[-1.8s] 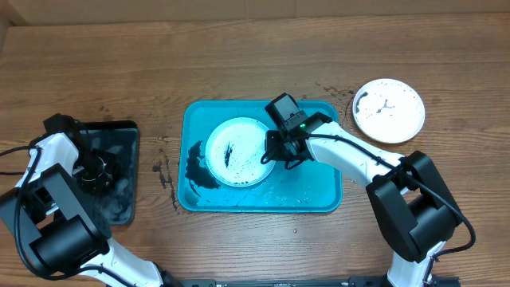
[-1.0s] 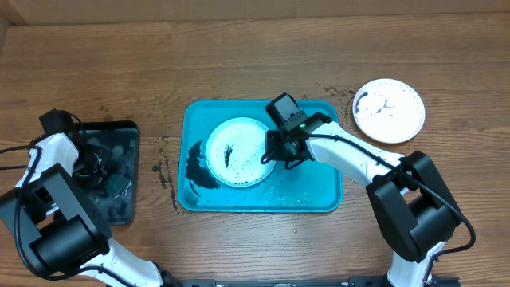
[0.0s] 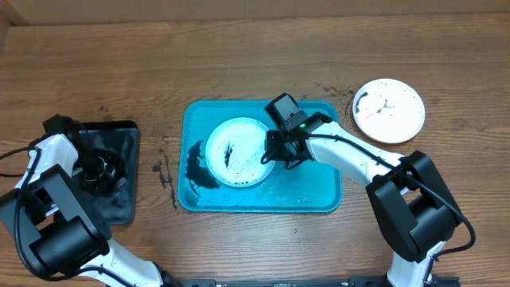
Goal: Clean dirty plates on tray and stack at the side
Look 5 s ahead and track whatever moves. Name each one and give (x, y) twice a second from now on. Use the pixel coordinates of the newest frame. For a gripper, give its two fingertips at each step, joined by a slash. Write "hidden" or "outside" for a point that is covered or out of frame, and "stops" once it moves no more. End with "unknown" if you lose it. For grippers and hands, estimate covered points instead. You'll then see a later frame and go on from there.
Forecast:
green sponge: (115, 183) (115, 178) (109, 175) (99, 162) (109, 162) (115, 173) (117, 174) (118, 172) (112, 152) (90, 147) (81, 143)
left gripper: (119, 175)/(110, 185) (115, 170)/(107, 179) (110, 168)/(103, 177) (100, 155)/(94, 164) (109, 155)/(102, 164) (114, 163)/(106, 171) (115, 165)/(108, 173) (116, 164)/(110, 172) (108, 145)/(103, 153) (84, 143)/(82, 150) (76, 138)/(75, 146)

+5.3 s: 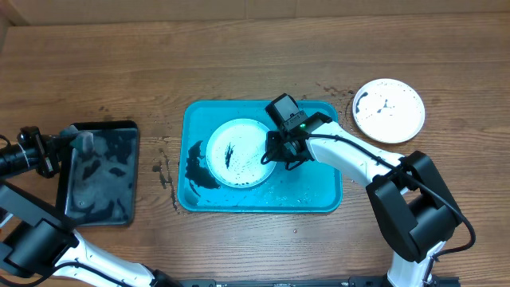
green sponge: (80, 140) (80, 140) (80, 140) (80, 140) (116, 162) (116, 177) (94, 166) (84, 158) (91, 158) (165, 140) (233, 152)
left gripper: (76, 136)/(75, 144) (76, 136)/(75, 144) (76, 136)/(75, 144) (76, 136)/(75, 144) (111, 155)/(107, 163) (110, 169)/(106, 177) (88, 157)/(84, 165) (78, 150)/(74, 158) (87, 149)/(81, 157) (165, 131)/(157, 137) (235, 144)/(227, 148)

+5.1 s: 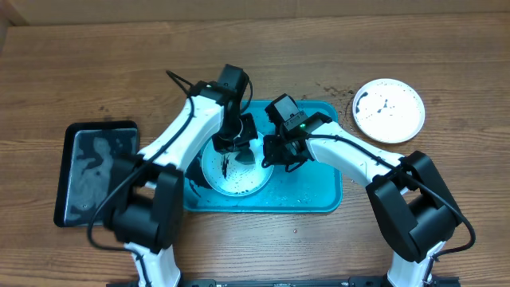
green sponge: (245, 156) (241, 166) (232, 170) (231, 170) (238, 168) (235, 166) (209, 163) (244, 163) (210, 176) (214, 177) (219, 177)
left gripper: (248, 149)/(240, 152) (245, 159)/(237, 162) (235, 163)/(226, 165) (235, 162)/(226, 163) (240, 160)/(231, 163) (237, 159)/(228, 162) (212, 155)/(203, 156) (247, 155)/(238, 159) (213, 167)/(203, 168) (217, 168)/(208, 169) (222, 169)/(212, 170)

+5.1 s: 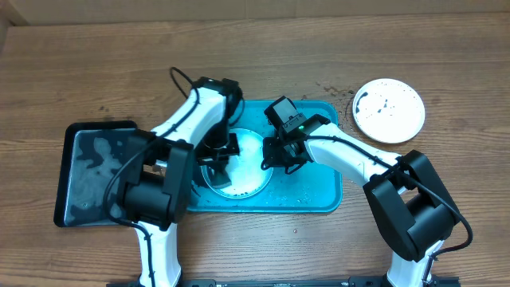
light blue plate: (237, 163) (237, 163) (237, 163) (237, 163) (237, 162) (243, 153) (248, 136) (235, 132) (236, 128) (301, 110) (389, 88)
green sponge: (219, 177) (191, 153) (154, 154) (121, 171) (106, 179) (106, 180) (105, 179) (104, 178) stops
left gripper: (222, 169)/(213, 170) (193, 143)/(184, 146) (154, 145)/(145, 150) (119, 161)/(111, 168) (106, 154)/(95, 172) (112, 130)/(92, 171) stops
right gripper: (263, 156)/(267, 159) (263, 156)/(267, 159) (263, 156)/(267, 159) (263, 156)/(267, 159) (263, 155)/(267, 158) (261, 150)/(265, 153) (251, 140)/(256, 142) (242, 127)/(247, 124) (247, 120)/(252, 117) (319, 111)/(323, 114) (418, 95)/(421, 100)

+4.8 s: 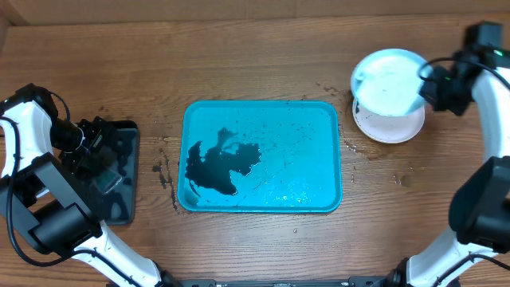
light blue plate: (390, 82) (389, 101) (388, 110) stops
right gripper: (420, 88)/(423, 92) (414, 111)/(418, 116) (400, 124)/(409, 137) (376, 148)/(383, 162) (370, 152)/(376, 166) (358, 151)/(363, 176) (354, 162)/(381, 168) (360, 165)/(400, 162) (372, 160)/(414, 160) (376, 159)/(420, 158) (376, 159)/(421, 158)

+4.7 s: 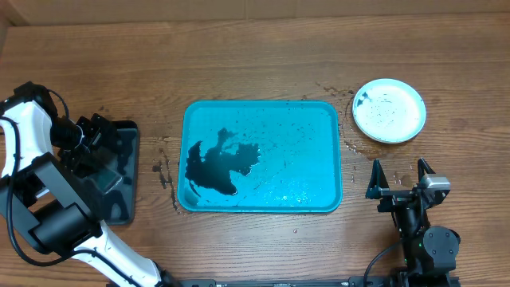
left gripper: (112, 127)/(92, 171) (112, 127)/(92, 171) (112, 127)/(92, 171) (151, 114)/(146, 150) (173, 139)/(179, 174) (163, 166)/(179, 196) (150, 167)/(183, 177) (144, 167)/(187, 165) stops

